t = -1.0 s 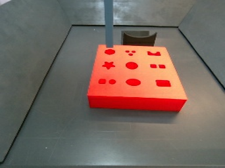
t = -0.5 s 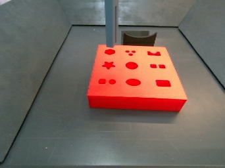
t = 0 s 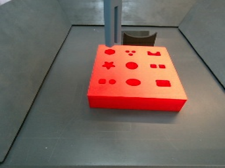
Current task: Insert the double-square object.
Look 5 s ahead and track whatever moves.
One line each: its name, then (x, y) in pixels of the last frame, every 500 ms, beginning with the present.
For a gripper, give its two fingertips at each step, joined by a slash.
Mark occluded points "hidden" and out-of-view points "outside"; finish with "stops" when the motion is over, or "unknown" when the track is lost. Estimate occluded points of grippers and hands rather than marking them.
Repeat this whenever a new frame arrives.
blue double-square peg: (113, 4) (120, 7) (137, 8) (152, 9) (161, 14) (167, 23) (165, 32) (167, 38) (170, 38) (165, 39) (164, 43)
gripper: outside outside outside outside outside (175, 3)/outside (171, 15)/(168, 10) (172, 25)/(169, 19) (175, 25)/(171, 20) (169, 26)/(166, 20) (167, 31)/(164, 24)

